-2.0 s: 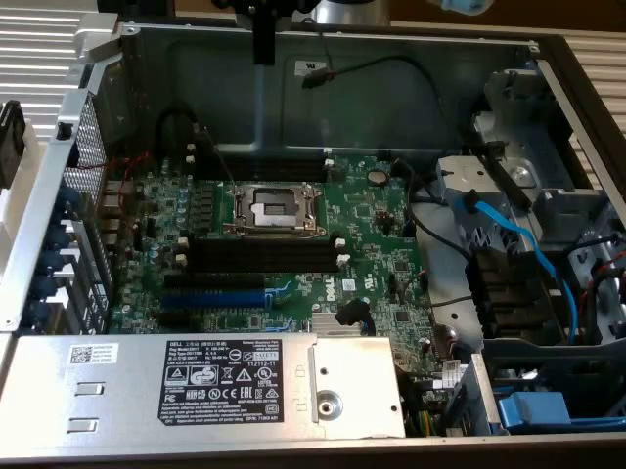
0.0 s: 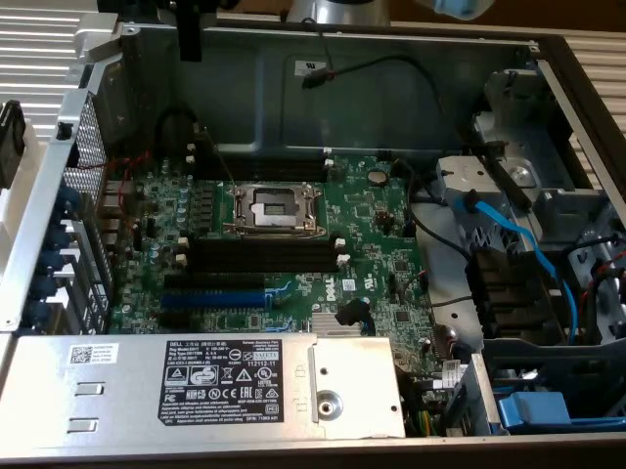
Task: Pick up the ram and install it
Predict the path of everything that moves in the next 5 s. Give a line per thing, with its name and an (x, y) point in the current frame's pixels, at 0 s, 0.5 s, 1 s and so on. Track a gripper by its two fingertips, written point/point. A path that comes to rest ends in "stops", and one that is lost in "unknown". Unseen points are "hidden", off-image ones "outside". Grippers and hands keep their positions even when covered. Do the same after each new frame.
gripper: (190, 61)/(189, 61) (157, 60)/(156, 60) (124, 59)/(124, 59) (91, 59)/(91, 59) (57, 58)/(57, 58) (22, 57)/(22, 57) outside outside outside outside outside

